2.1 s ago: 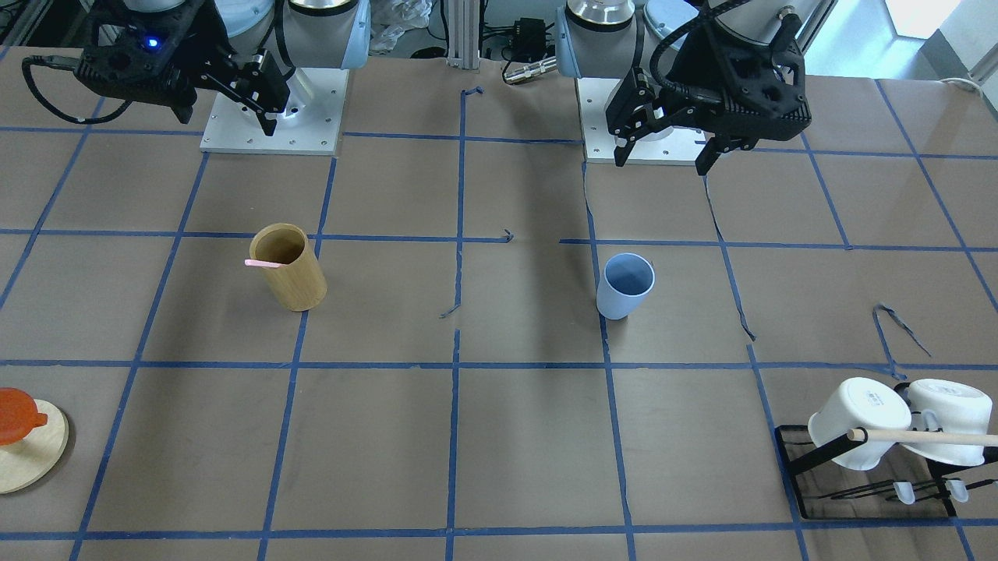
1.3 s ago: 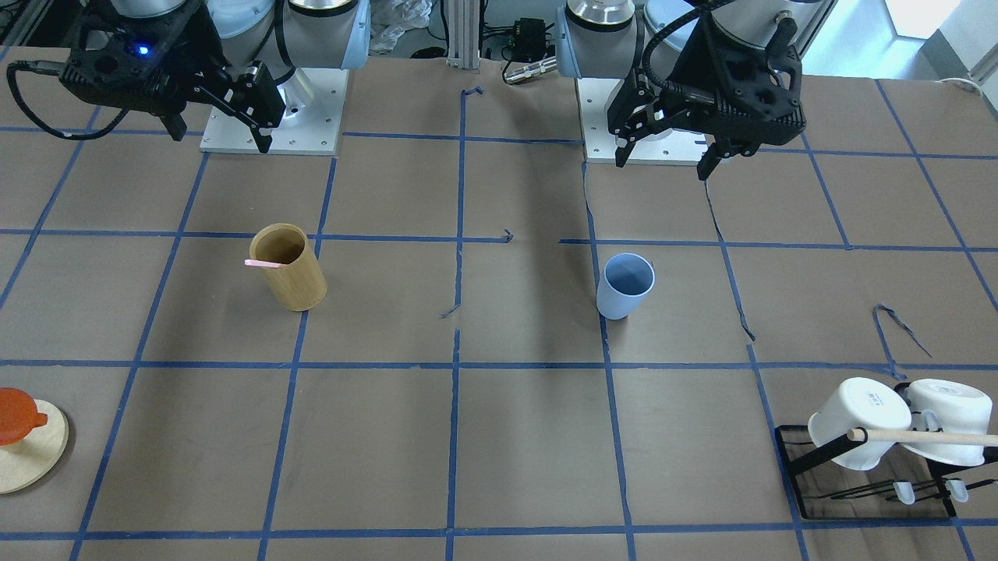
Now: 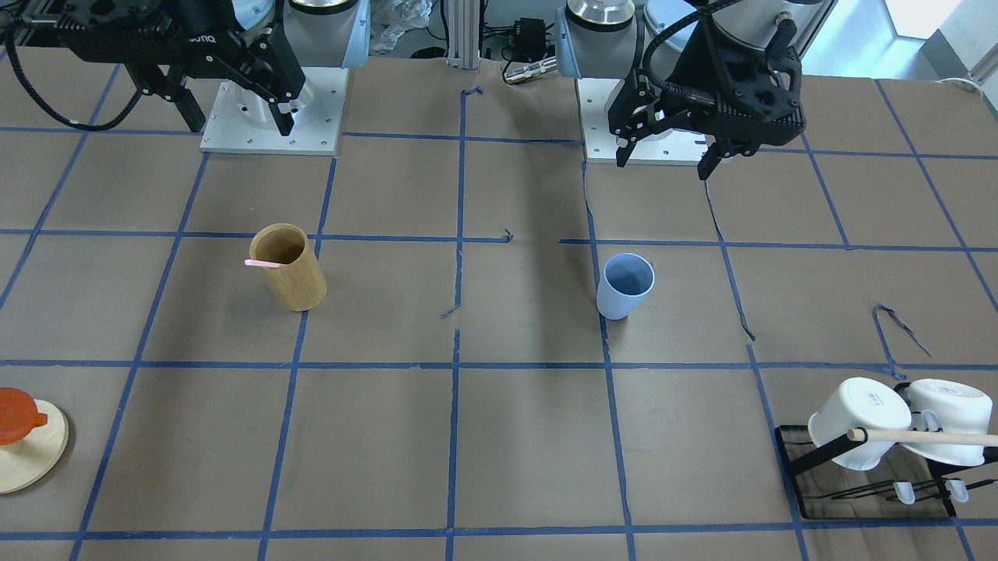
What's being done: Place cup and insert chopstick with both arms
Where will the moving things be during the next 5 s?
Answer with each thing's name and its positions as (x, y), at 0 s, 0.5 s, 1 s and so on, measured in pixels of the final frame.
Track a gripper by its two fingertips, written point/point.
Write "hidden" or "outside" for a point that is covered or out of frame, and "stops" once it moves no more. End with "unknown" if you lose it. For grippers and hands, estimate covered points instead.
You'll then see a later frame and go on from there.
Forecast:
robot's left gripper: (697, 174)/(622, 163) (695, 175)/(621, 165) (713, 187)/(643, 182) (713, 216)/(652, 214) (661, 251)/(603, 244) (640, 269)/(585, 262) (628, 274)/(589, 269) (611, 274)/(606, 274) stops
robot's right gripper: (285, 133)/(205, 129) (282, 160)/(202, 153) (281, 154)/(202, 146) (283, 162)/(205, 154) (288, 167)/(211, 160) (291, 214)/(218, 206) (288, 241)/(217, 233) (283, 276)/(215, 268) (274, 282)/(220, 275) (276, 267)/(238, 262) (276, 263)/(244, 259)

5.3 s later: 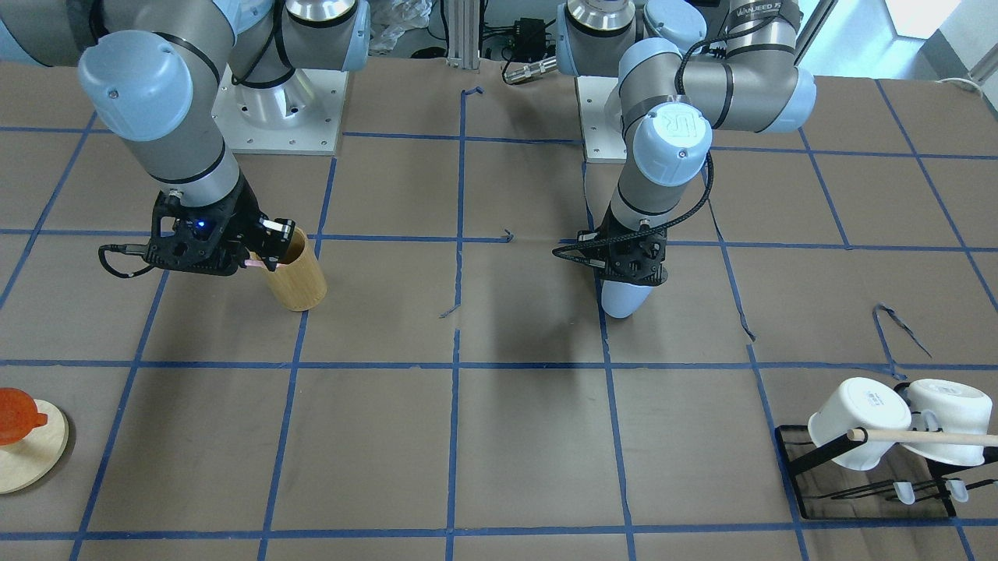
light blue cup: (624, 285) (610, 298) (596, 311) (570, 315) (531, 308) (493, 301) (476, 301) (467, 304) (461, 305) stops
pink chopstick: (276, 266) (276, 266) (276, 266) (275, 261) (272, 249) (269, 237) (258, 226) (245, 216) (250, 231) (277, 244) (340, 253)
robot's left gripper: (610, 274)/(607, 274) (606, 276)/(603, 276) (586, 291)/(583, 291) (547, 311)/(544, 310) (491, 298)/(488, 298) (466, 290)/(463, 289) (454, 288)/(451, 287) (448, 294)/(445, 293) (463, 304)/(431, 298) (538, 313)/(473, 310) (638, 257)/(566, 258)
robot's right gripper: (274, 264)/(245, 261) (267, 267)/(248, 265) (266, 269)/(249, 267) (261, 268)/(255, 267) (252, 266)/(245, 265) (239, 241)/(232, 241) (224, 217)/(217, 216) (212, 208)/(204, 207) (216, 221)/(208, 220) (234, 235)/(226, 234) (354, 245)/(347, 244)

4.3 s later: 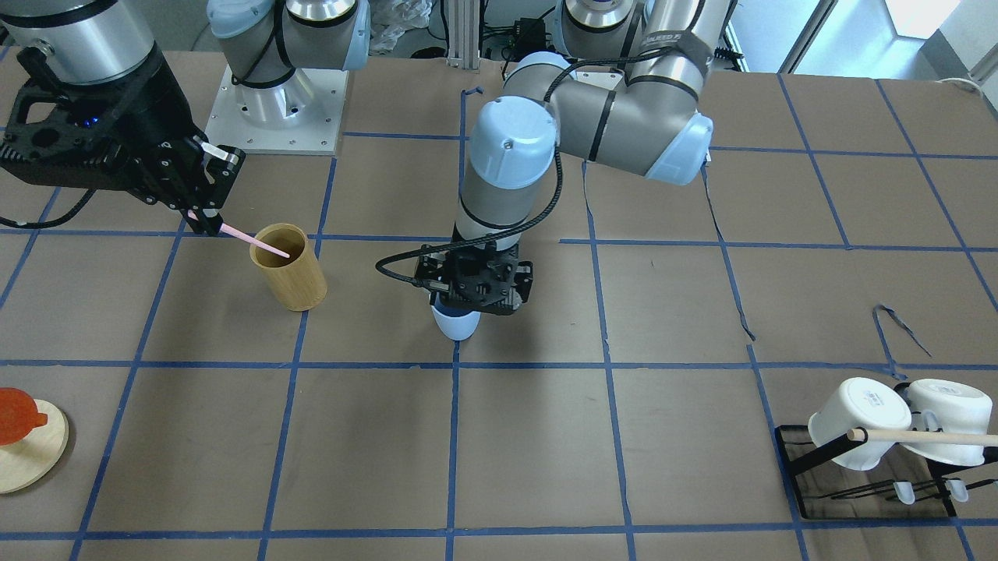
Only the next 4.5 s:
pink chopstick: (253, 240) (315, 250) (378, 259) (441, 269) (444, 289) (444, 309) stops
robot's left gripper: (503, 314)/(444, 308) (601, 285)/(531, 287) (675, 216)/(600, 213) (692, 189)/(617, 182) (718, 181)/(642, 178) (727, 180)/(650, 178) (732, 182)/(656, 180) stops
robot's right gripper: (218, 230)/(210, 229) (302, 240)/(294, 240) (408, 251)/(400, 250) (439, 248)/(432, 247) (444, 249)/(437, 247) (445, 249)/(431, 245) (465, 246)/(398, 228) (428, 237)/(355, 226) (333, 214)/(257, 211) (293, 205)/(218, 200)

